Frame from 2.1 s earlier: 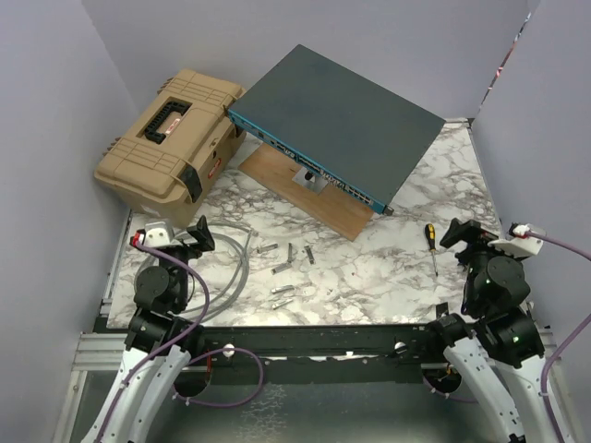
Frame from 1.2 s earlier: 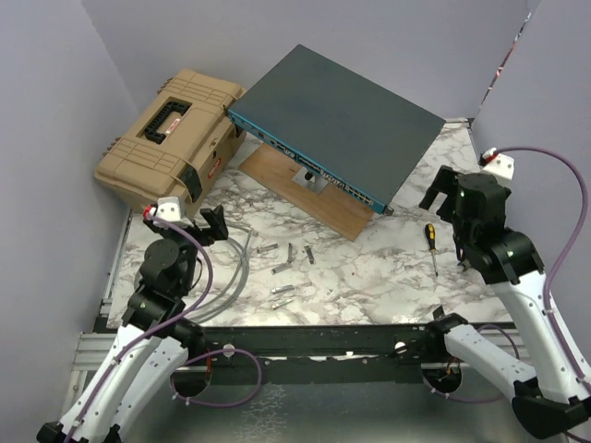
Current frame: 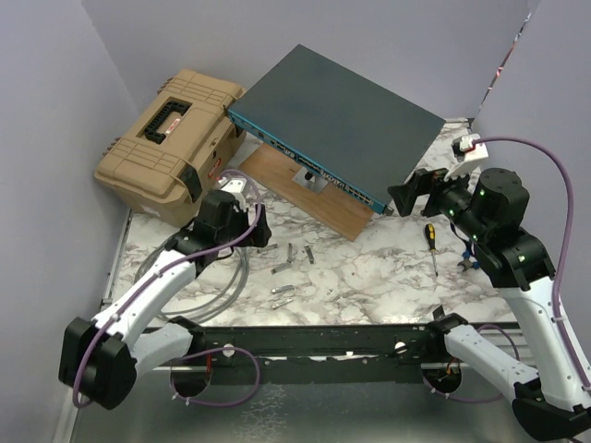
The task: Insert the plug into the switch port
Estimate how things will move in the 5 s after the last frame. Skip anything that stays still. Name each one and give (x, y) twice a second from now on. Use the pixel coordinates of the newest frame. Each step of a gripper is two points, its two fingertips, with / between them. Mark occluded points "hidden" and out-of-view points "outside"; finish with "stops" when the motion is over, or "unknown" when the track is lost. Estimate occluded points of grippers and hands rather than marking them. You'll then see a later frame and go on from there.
small metal plug module: (267, 248) hidden hidden hidden hidden hidden hidden hidden (274, 228) (293, 199) (307, 181)
robot's left gripper: (242, 230)/(271, 233) (259, 246)/(277, 249) (260, 245)/(277, 249) (262, 248)/(278, 251) (253, 250)/(271, 252) (253, 258)/(265, 260) (256, 259)/(263, 260) (258, 260)/(259, 261) (272, 236)/(273, 237) (292, 206)/(293, 207) (308, 186)/(309, 186)
robot's right gripper: (391, 186)/(425, 179) (382, 191)/(413, 180) (380, 194)/(411, 182) (378, 198)/(409, 185) (378, 199)/(408, 186) (377, 198)/(407, 185) (376, 196)/(406, 183) (377, 193)/(407, 179) (364, 188)/(389, 172) (336, 185)/(351, 169) (321, 174)/(330, 164)

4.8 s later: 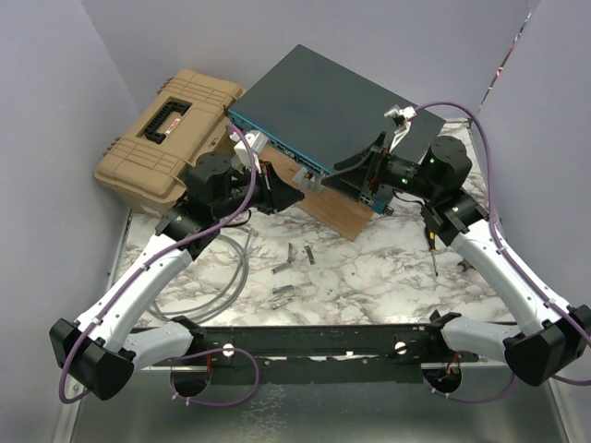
small metal plug module: (301, 188) (315, 171) (318, 171) (319, 172) (319, 174) (319, 174) (320, 164) (318, 162) (315, 163) stops
robot's left gripper: (303, 194)/(304, 194) (315, 180)/(315, 180) (317, 179)/(318, 180) (319, 183)/(319, 184) (320, 184)/(320, 185) (299, 173)/(311, 179) (286, 164)/(311, 175) (300, 160)/(322, 171) (306, 161)/(324, 167) (310, 171)/(322, 174) (307, 170)/(316, 173)
robot's right gripper: (324, 178)/(335, 165) (320, 173)/(323, 166) (320, 169)/(319, 164) (319, 167)/(319, 164) (318, 166)/(318, 166) (318, 160)/(318, 160) (324, 149)/(324, 149) (321, 149)/(322, 149) (319, 154)/(320, 154) stops

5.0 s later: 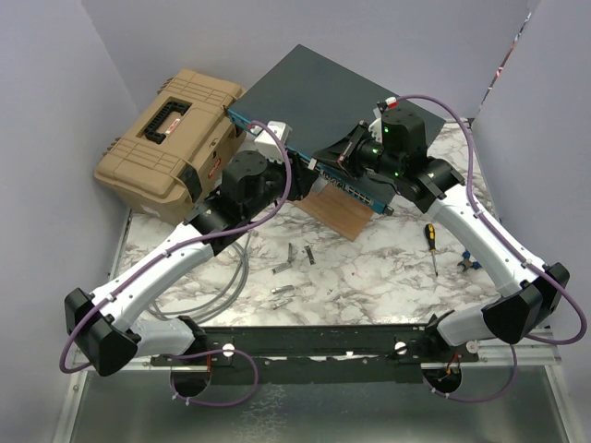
small metal plug module: (311, 165) (310, 166) (303, 170) (286, 174) (250, 162) (251, 161) (262, 164) (269, 162) (271, 163) stops
robot's left gripper: (307, 170)/(316, 173) (309, 171)/(314, 172) (304, 176)/(307, 177) (279, 182)/(283, 184) (248, 173)/(251, 175) (248, 169)/(251, 170) (259, 169)/(262, 171) (265, 165)/(268, 167) (268, 165)/(271, 167) (269, 166)/(272, 168) (273, 167)/(276, 168)
robot's right gripper: (316, 156)/(316, 157) (314, 158)/(315, 159) (312, 160)/(315, 163) (320, 137)/(343, 150) (412, 82)/(440, 97) (467, 98)/(479, 122) (450, 114)/(453, 137) (429, 124)/(429, 146) (420, 123)/(417, 139) stops

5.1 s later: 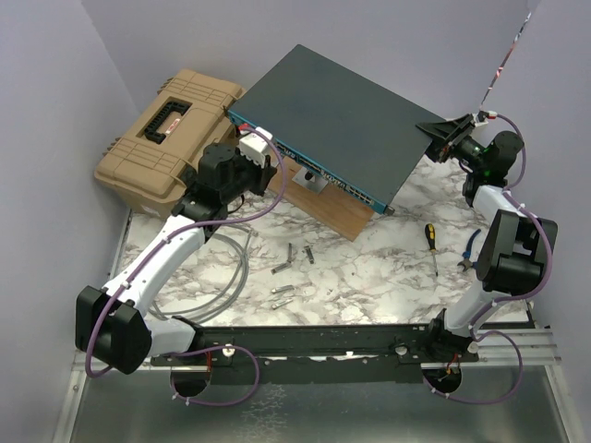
small metal plug module: (276, 165) (273, 165) (273, 162) (272, 158) (274, 157) (275, 157) (276, 155) (278, 152) hidden hidden (278, 151)
robot's left gripper: (274, 166)/(276, 168) (270, 169)/(273, 171) (269, 161)/(272, 163) (269, 159)/(272, 161) (269, 163)/(271, 165) (270, 161)/(273, 163) (272, 161)/(275, 163) (275, 156)/(278, 158) (278, 152)/(281, 154) (279, 148)/(285, 152) (268, 153)/(281, 162)

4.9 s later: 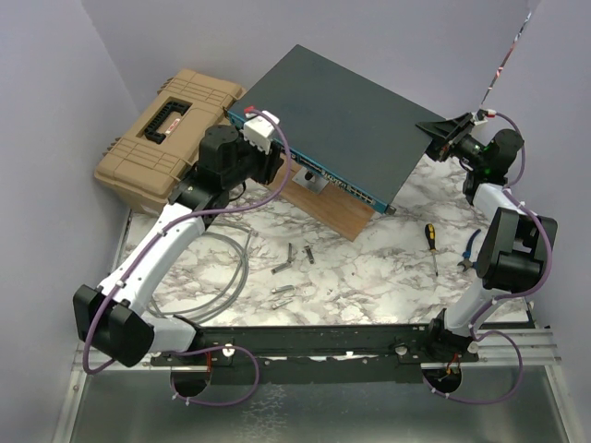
robot's left gripper: (270, 151)/(283, 159) (272, 164)/(274, 166) (276, 160)/(276, 160) (278, 158)/(278, 158) (280, 155)/(280, 155) (280, 154)/(280, 154) (281, 154)/(281, 154) (282, 154)/(282, 154) (277, 158)/(277, 159) (260, 178)/(270, 184) (251, 187)/(270, 199)
robot's right gripper: (417, 126)/(413, 136) (417, 125)/(413, 136) (417, 125)/(413, 136) (417, 125)/(413, 136) (417, 125)/(413, 136) (417, 125)/(413, 136) (416, 126)/(412, 136) (416, 126)/(412, 137) (416, 125)/(412, 136) (424, 121)/(418, 138) (445, 117)/(445, 140)

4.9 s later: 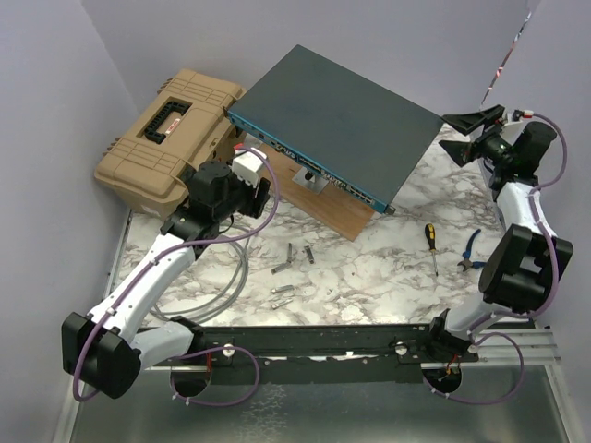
robot's left gripper: (252, 184)/(270, 195) (248, 203)/(274, 214) (266, 237)/(292, 245) (277, 252)/(299, 260) (283, 266)/(301, 273) (280, 274)/(298, 282) (275, 254)/(294, 260) (274, 246)/(293, 251) (270, 246)/(285, 248) (272, 253)/(286, 255) (275, 258)/(282, 260)
robot's right gripper: (443, 118)/(440, 141) (452, 112)/(466, 130) (439, 123)/(460, 138) (440, 120)/(462, 134) (440, 120)/(463, 134) (440, 120)/(462, 135) (438, 120)/(460, 135) stops

